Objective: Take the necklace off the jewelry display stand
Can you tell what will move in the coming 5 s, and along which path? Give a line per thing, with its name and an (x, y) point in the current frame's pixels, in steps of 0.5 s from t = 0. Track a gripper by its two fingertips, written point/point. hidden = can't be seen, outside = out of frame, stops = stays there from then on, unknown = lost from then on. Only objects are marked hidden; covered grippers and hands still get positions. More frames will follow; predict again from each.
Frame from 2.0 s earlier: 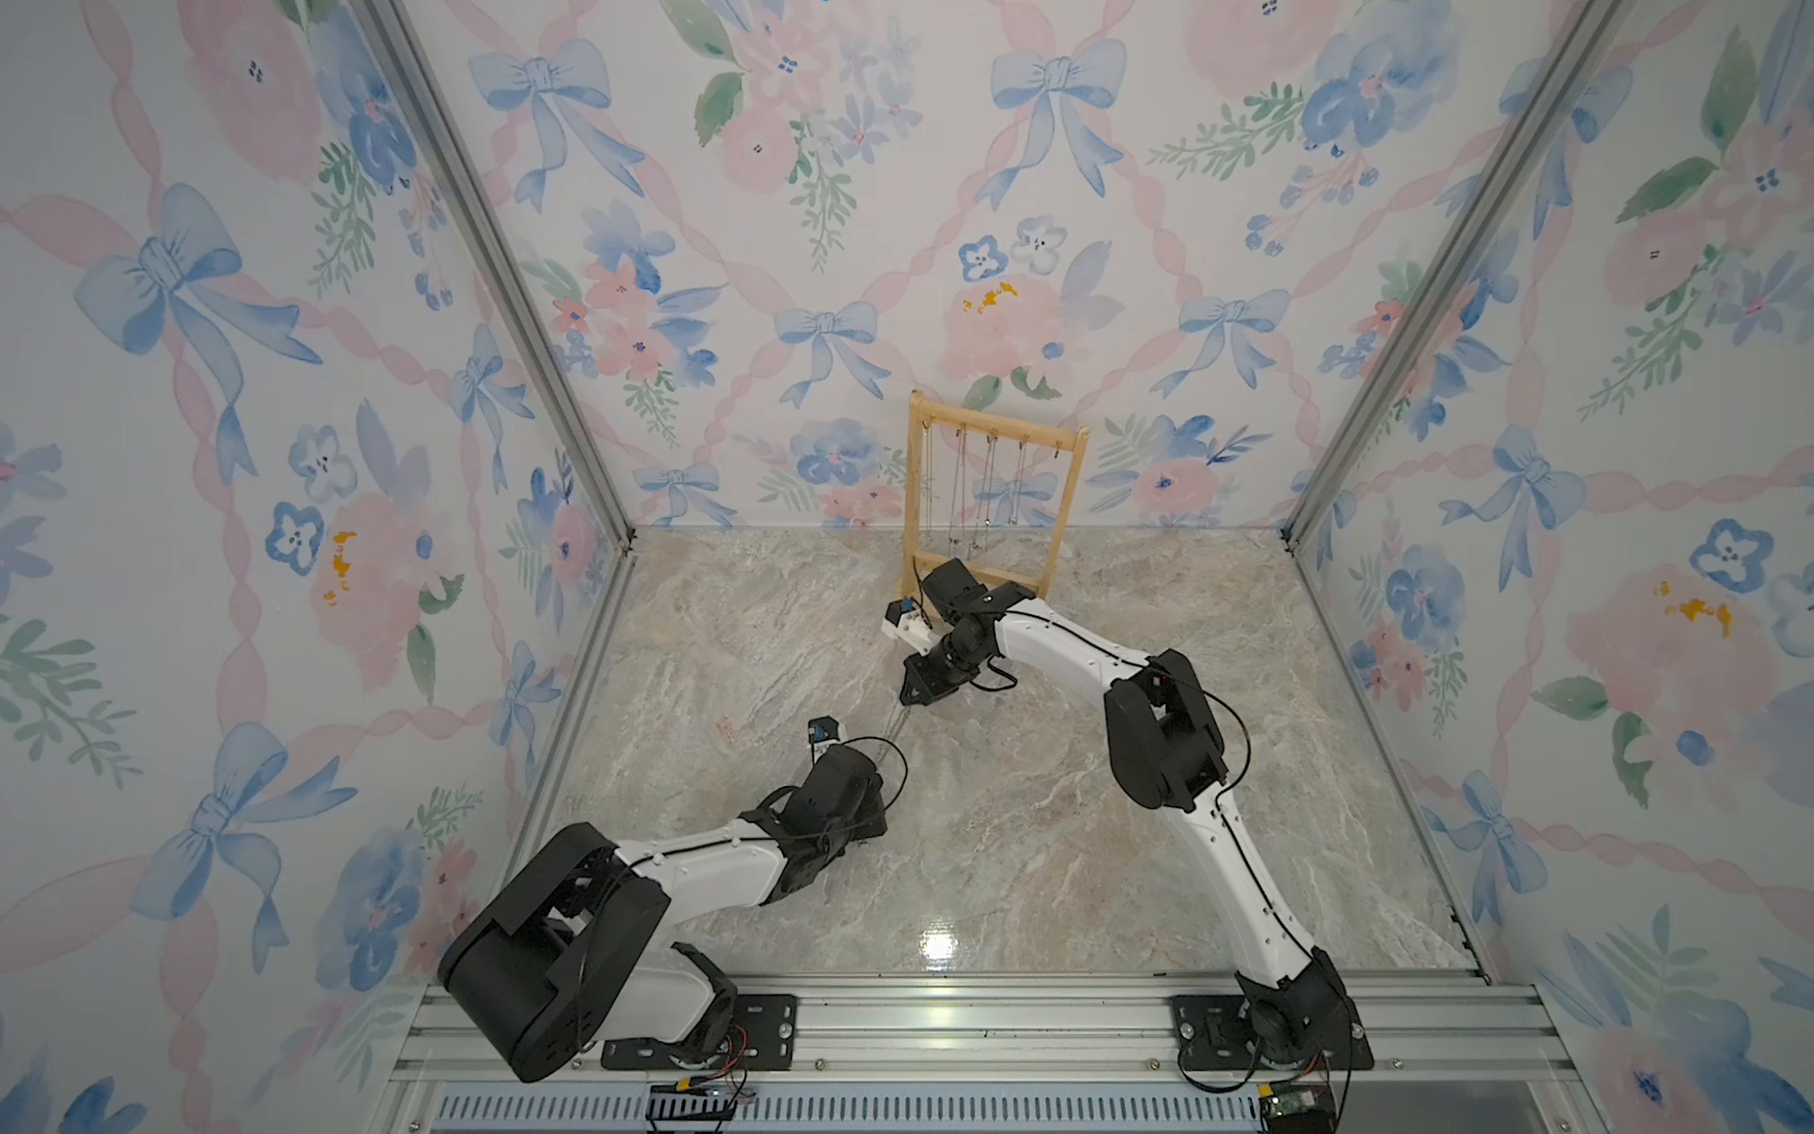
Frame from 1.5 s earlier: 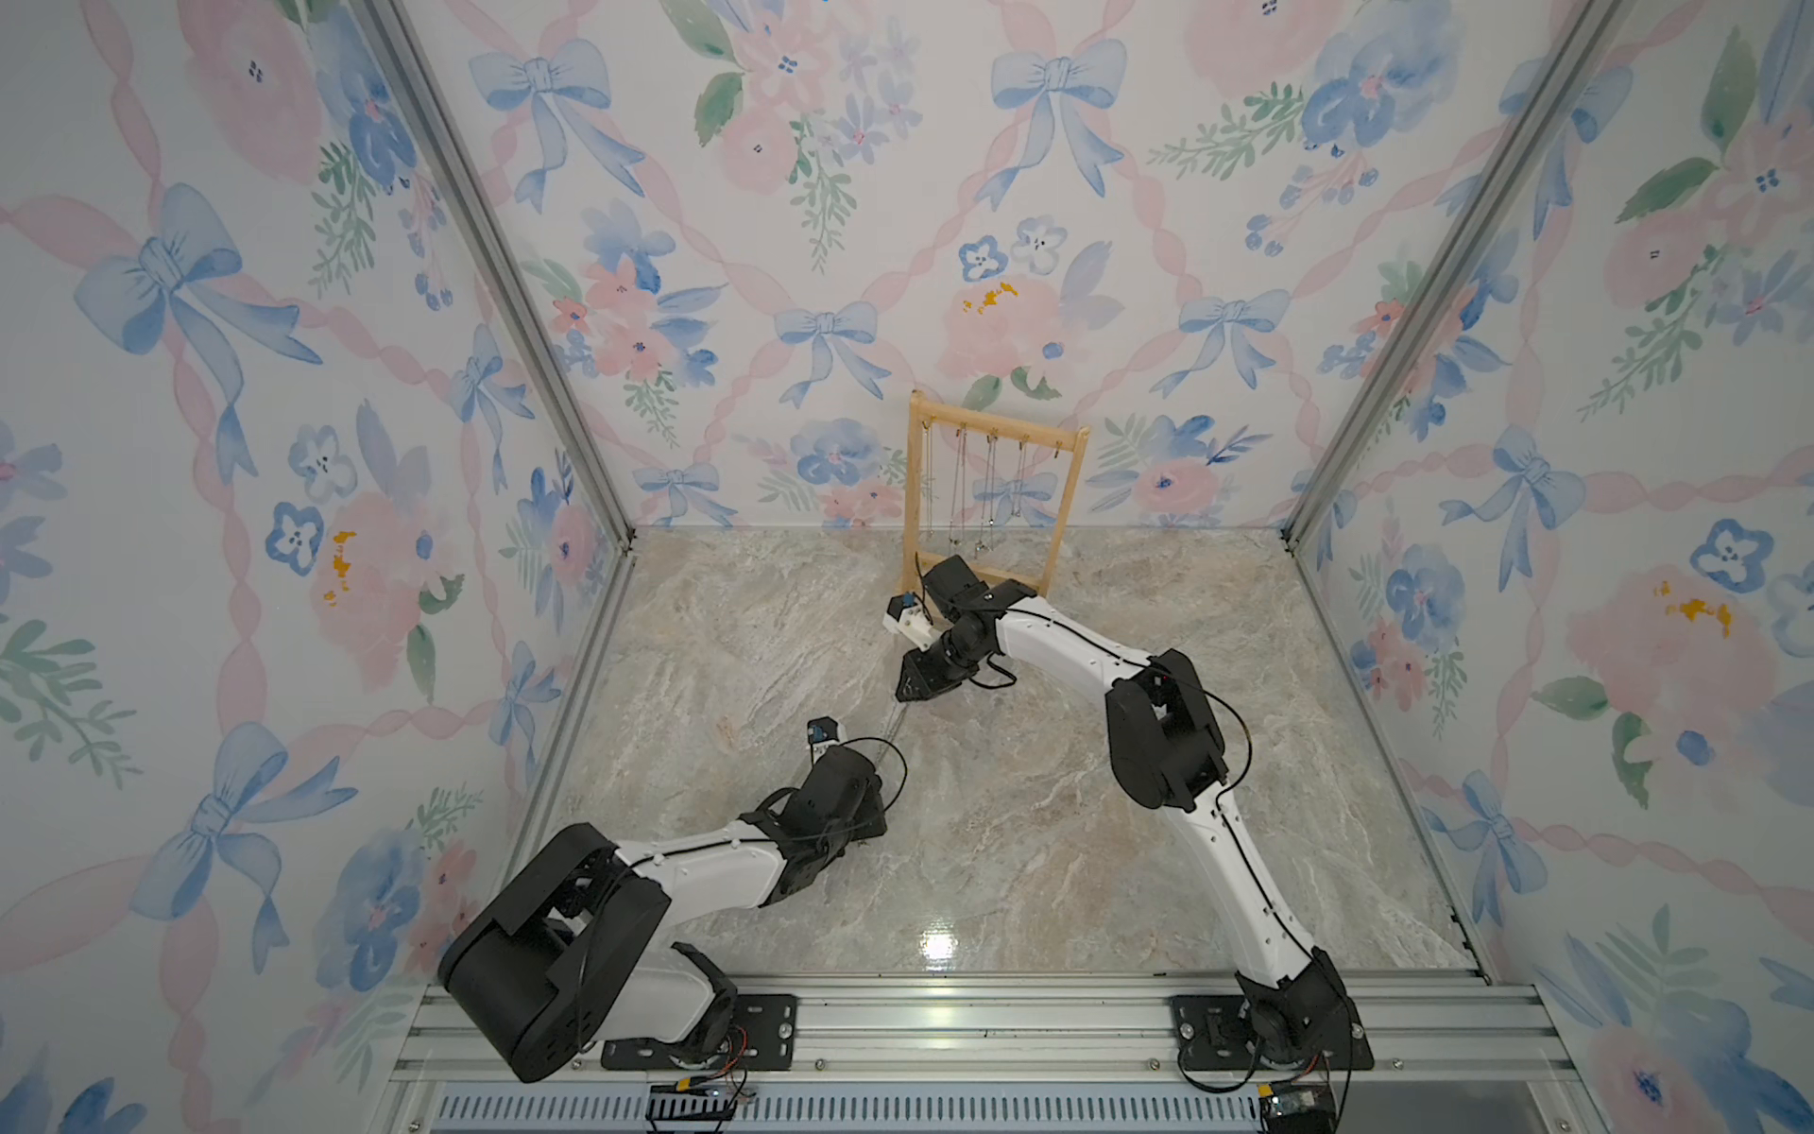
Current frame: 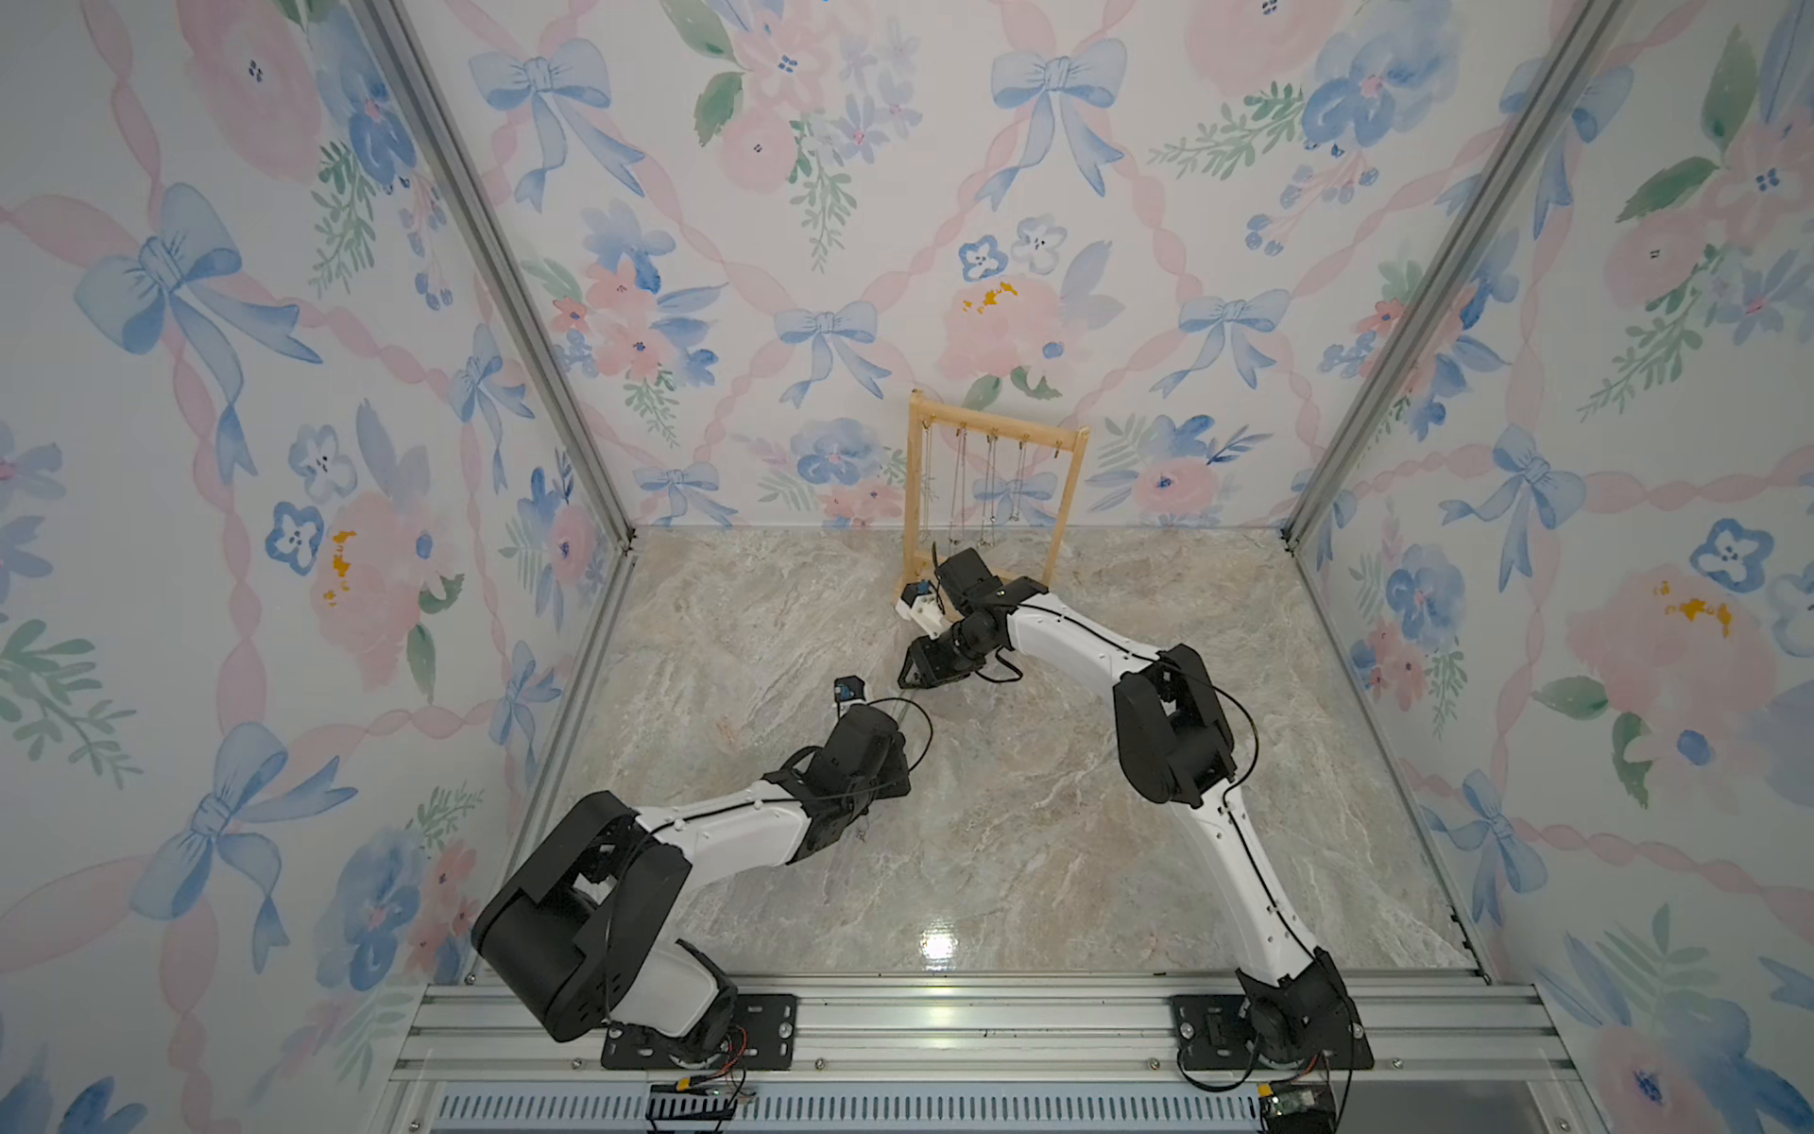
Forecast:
robot's left gripper: (880, 754)/(897, 752) (872, 761)/(883, 759) (860, 771)/(871, 769) (853, 780)/(863, 778) (860, 784)/(877, 781) (880, 733)/(918, 728) (895, 659)/(965, 670) (868, 665)/(938, 677) stops
robot's right gripper: (901, 683)/(917, 679) (901, 684)/(917, 679) (901, 684)/(917, 679) (901, 683)/(917, 679) (907, 685)/(925, 680) (923, 654)/(945, 642) (1072, 575)/(1094, 579) (1075, 565)/(1092, 566) (1023, 485)/(1058, 482) (1003, 466)/(1035, 464) (1013, 493)/(1036, 492)

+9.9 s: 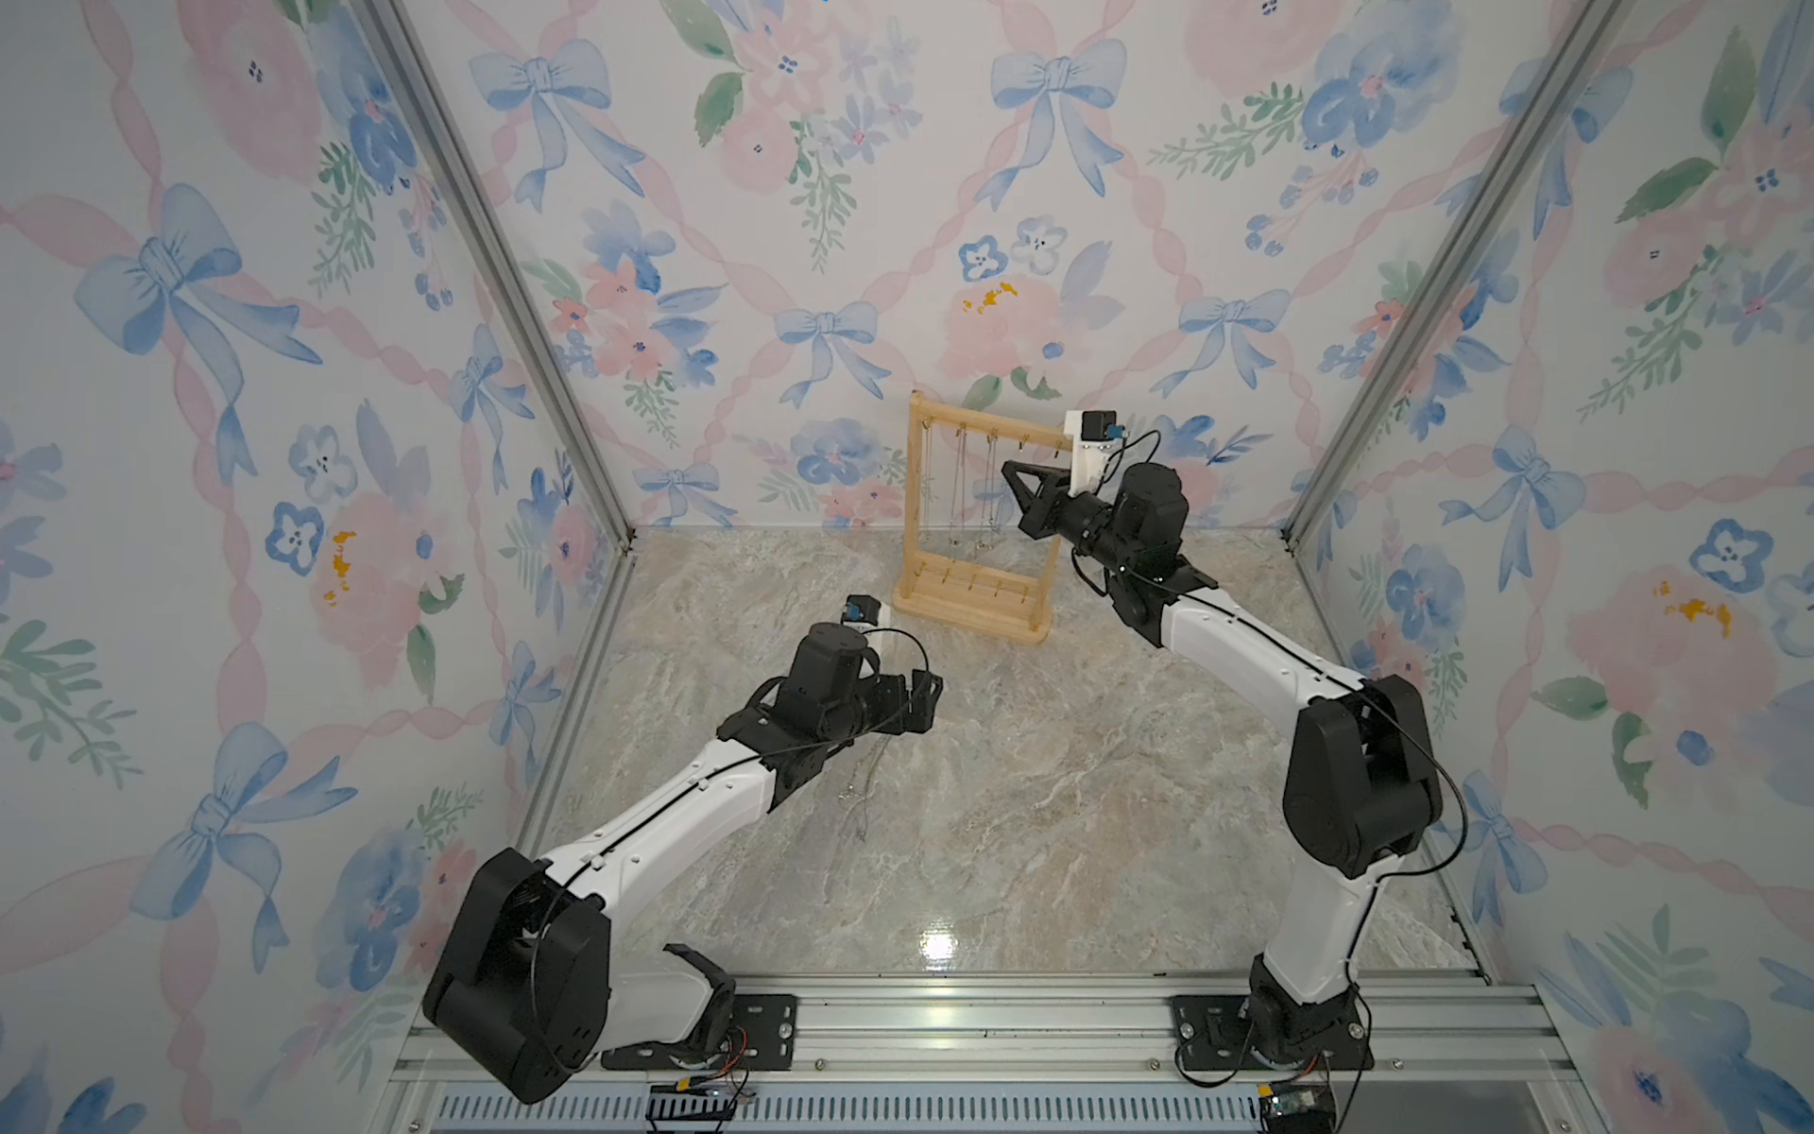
thin chain necklace: (1006, 490) (1008, 487) (1010, 485) (1015, 488) (1035, 502) (1060, 541) (1076, 602) (1091, 663) (1099, 677) stops
robot's left gripper: (874, 677)/(940, 683) (874, 677)/(940, 684) (874, 677)/(940, 684) (874, 677)/(940, 684) (879, 678)/(943, 685) (900, 663)/(963, 685) (928, 664)/(982, 699) (996, 697)/(1038, 741) (1064, 669)/(1095, 708) (1094, 664)/(1119, 697) (1110, 659)/(1131, 689)
robot's right gripper: (1006, 465)/(1007, 465) (1014, 456)/(1015, 456) (1016, 448)/(1017, 448) (1023, 445)/(1023, 445) (1042, 456)/(1042, 456) (1067, 495)/(1068, 494) (1089, 581)/(1090, 581) (1105, 617)/(1106, 617) (1111, 636)/(1112, 635) stops

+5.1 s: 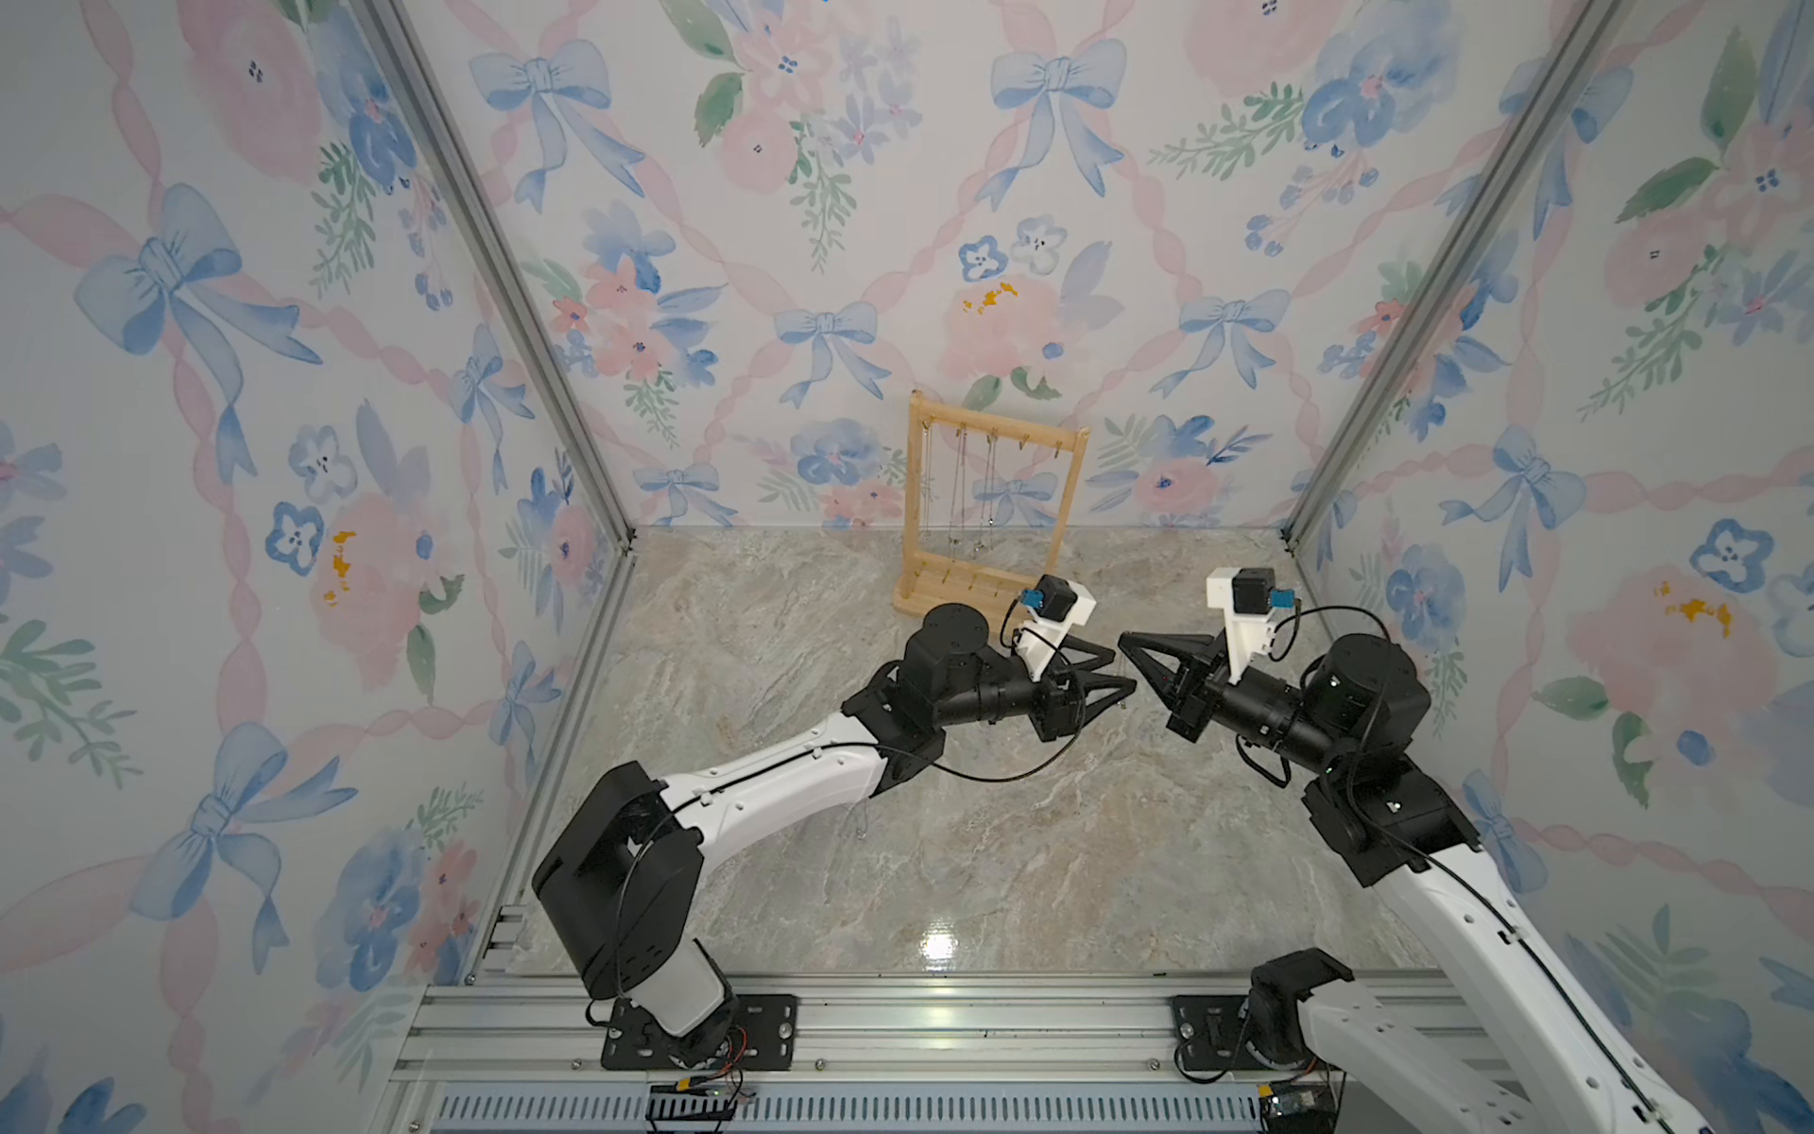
thin chain necklace: (1114, 683) (1121, 683) (1106, 696) (1060, 738) (988, 807) (953, 843) (949, 846) (949, 840) (950, 834) (952, 826) (957, 821)
robot's left gripper: (1114, 657)/(1134, 686) (1130, 668)/(1138, 679) (1131, 684)/(1132, 685) (1060, 730)/(1061, 732) (978, 817)/(979, 817) (947, 850)/(948, 851) (952, 858)/(954, 858) (957, 847)/(959, 847) (955, 845)/(956, 845) (939, 855)/(947, 858) (936, 853)/(952, 859)
robot's right gripper: (1122, 639)/(1123, 638) (1124, 639)/(1124, 638) (1121, 647)/(1122, 646) (1061, 697)/(1062, 696) (992, 780)/(993, 779) (962, 812)/(963, 811) (966, 817)/(967, 816) (969, 805)/(970, 805) (966, 802)/(967, 802) (974, 779)/(975, 779) (975, 776)/(975, 776)

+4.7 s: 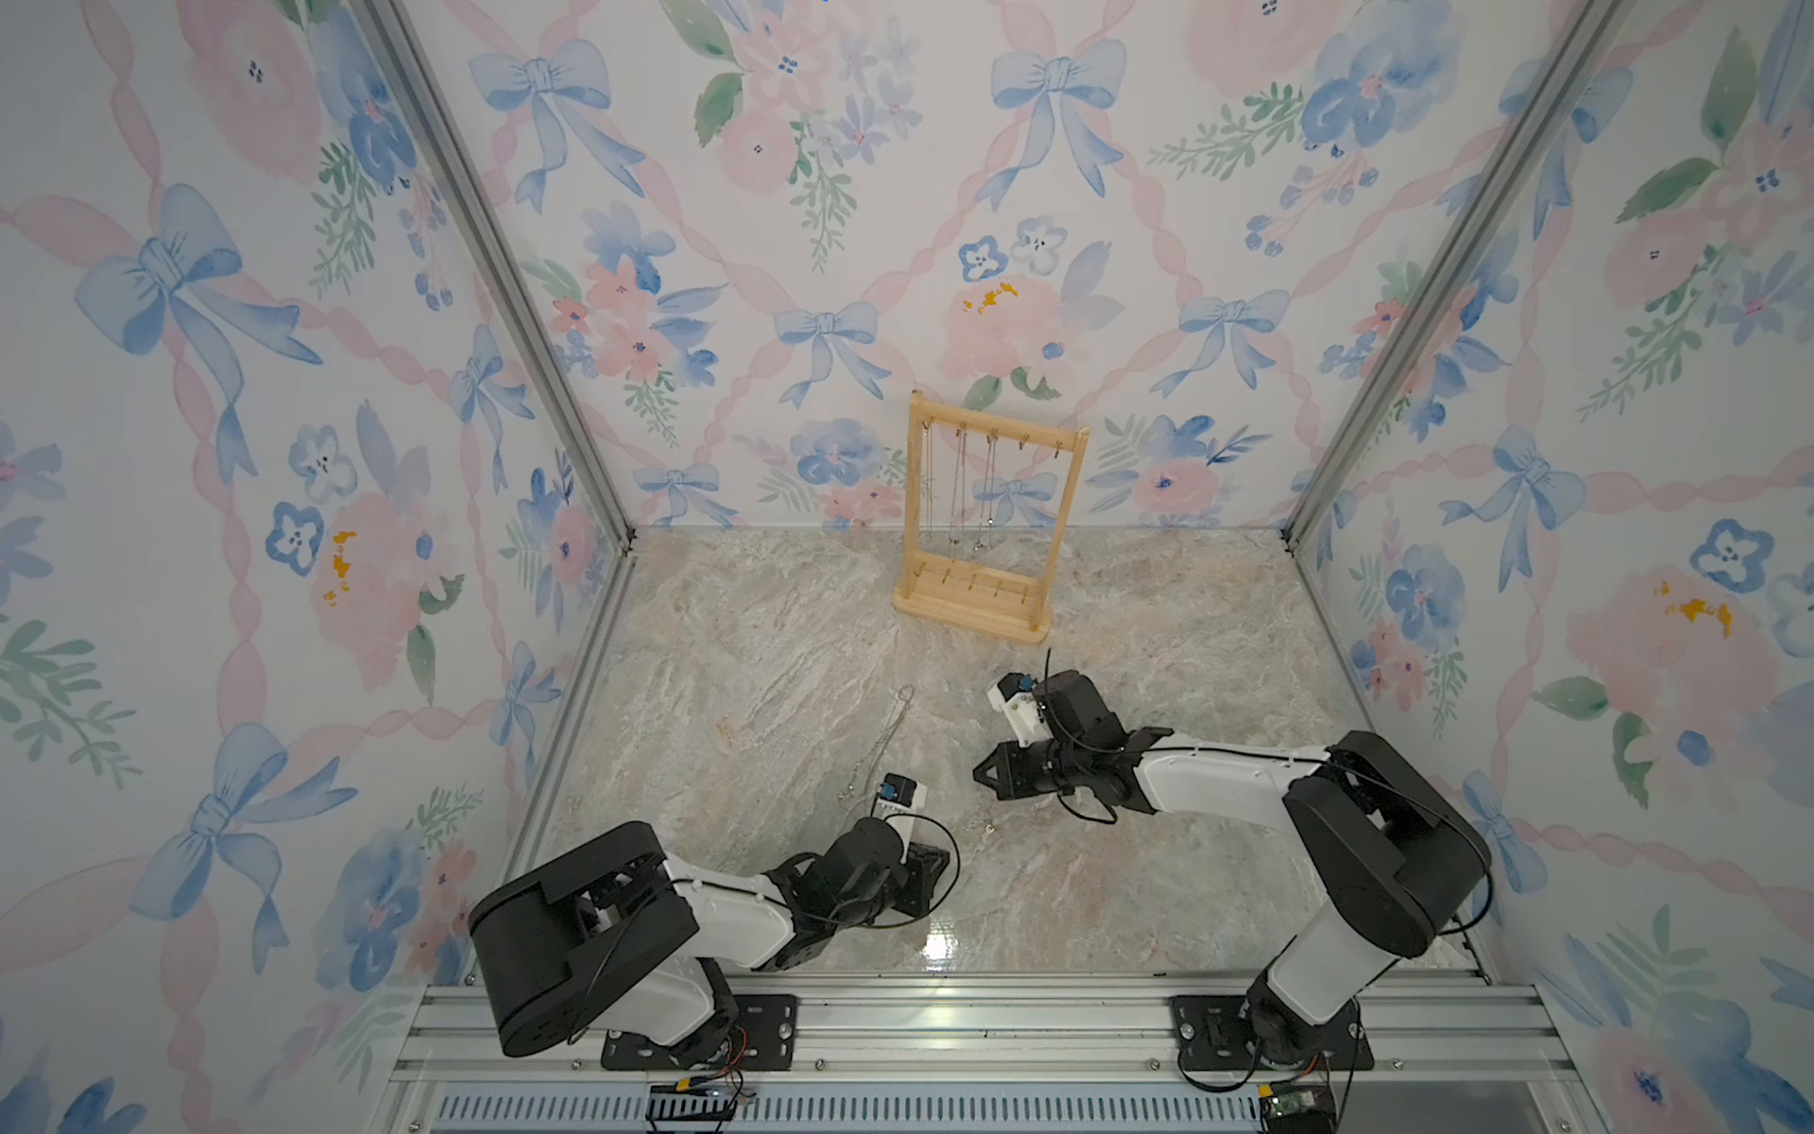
robot's left gripper: (936, 855)/(948, 859) (952, 839)/(968, 846) (989, 831)/(994, 833) (995, 828)/(999, 829) (988, 829)/(991, 830) (961, 830)/(964, 831) (984, 801)/(1004, 809) (980, 795)/(998, 803) (987, 802)/(1002, 809) (974, 810)/(986, 815) (964, 819)/(974, 824)

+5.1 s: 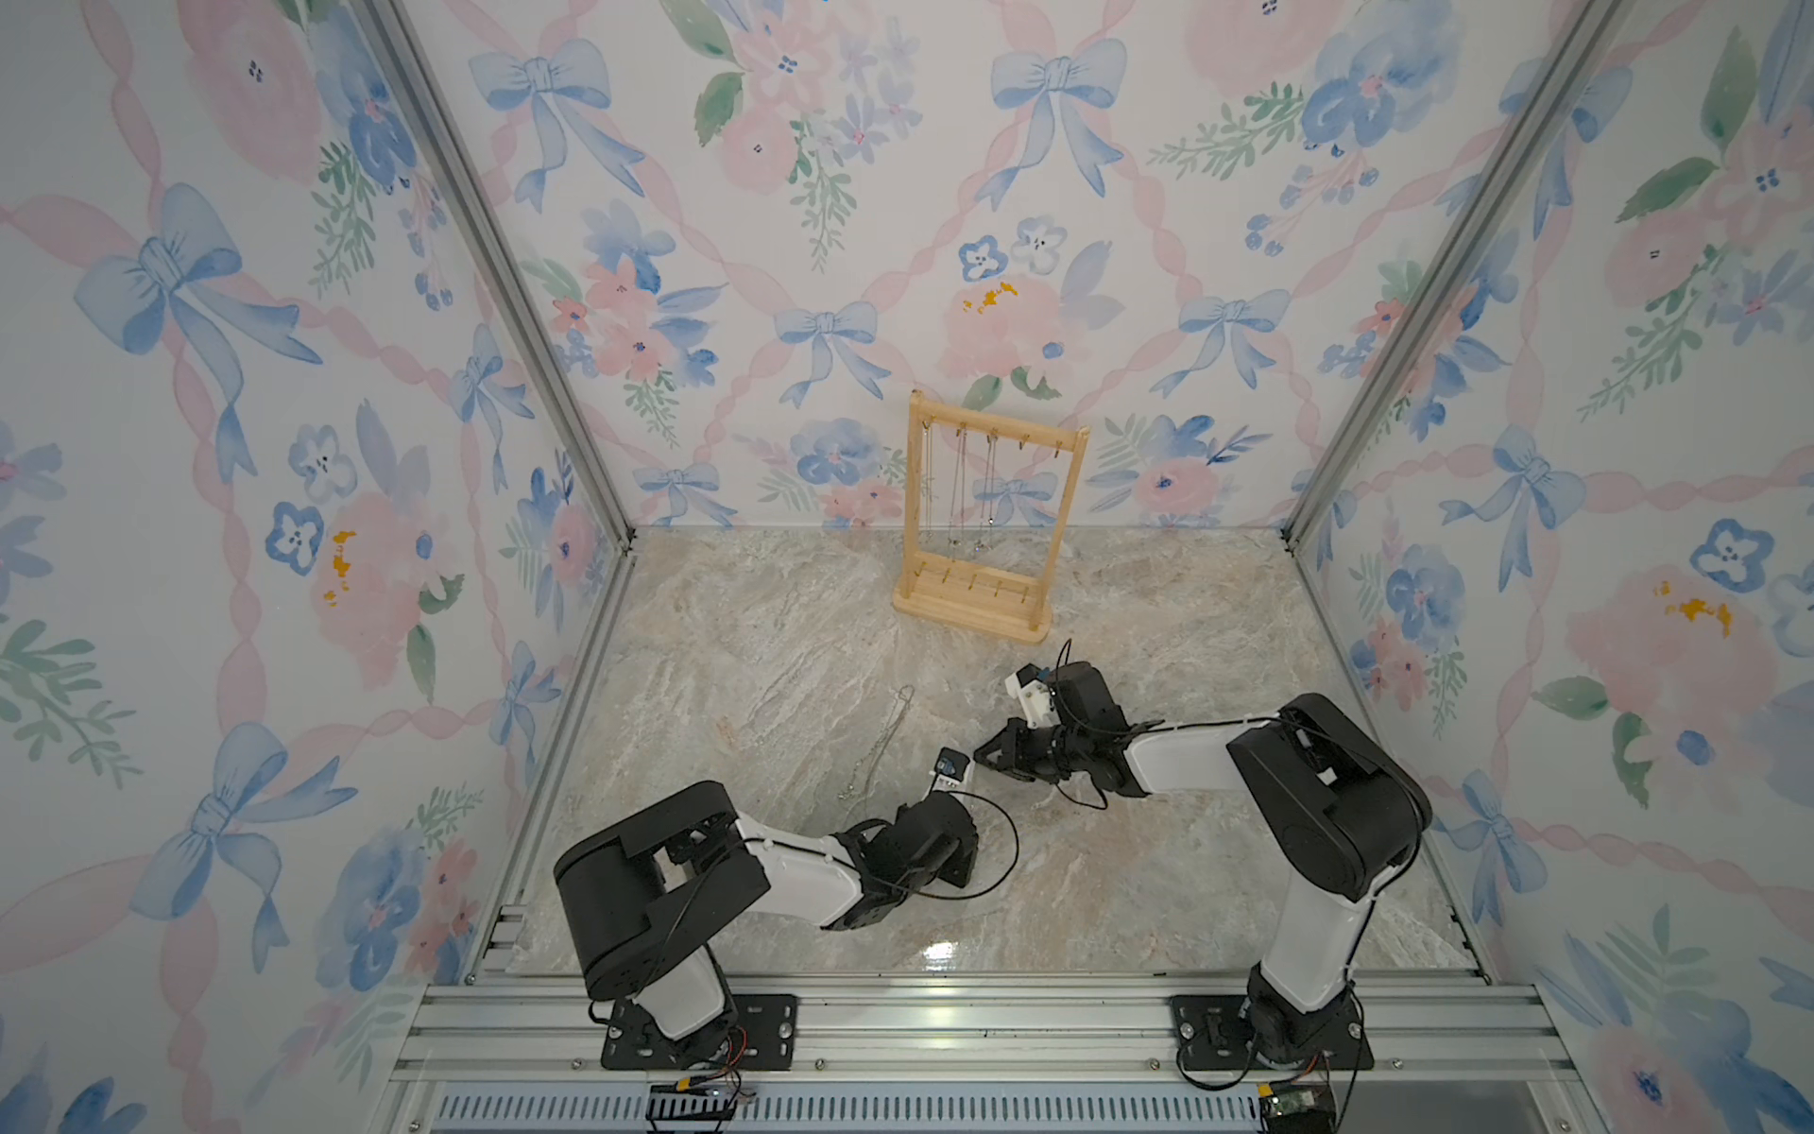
thin chain necklace: (964, 808) (946, 809) (929, 810) stops
robot's left gripper: (959, 821)/(970, 826) (928, 833)/(938, 837) (916, 838)/(926, 841) (909, 833)/(927, 838) (931, 809)/(949, 814) (924, 809)/(942, 814) (926, 808)/(937, 811) (923, 813)/(928, 814) (922, 816)/(928, 818) (925, 815)/(936, 819) (928, 778)/(952, 784)
robot's right gripper: (974, 758)/(975, 758) (924, 760)/(925, 761) (915, 756)/(916, 756) (926, 756)/(927, 756) (930, 753)/(931, 753) (930, 752)/(930, 752) (930, 751)/(932, 752) (928, 749)/(934, 751) (936, 743)/(942, 745) (953, 742)/(960, 745) (971, 743)/(980, 746)

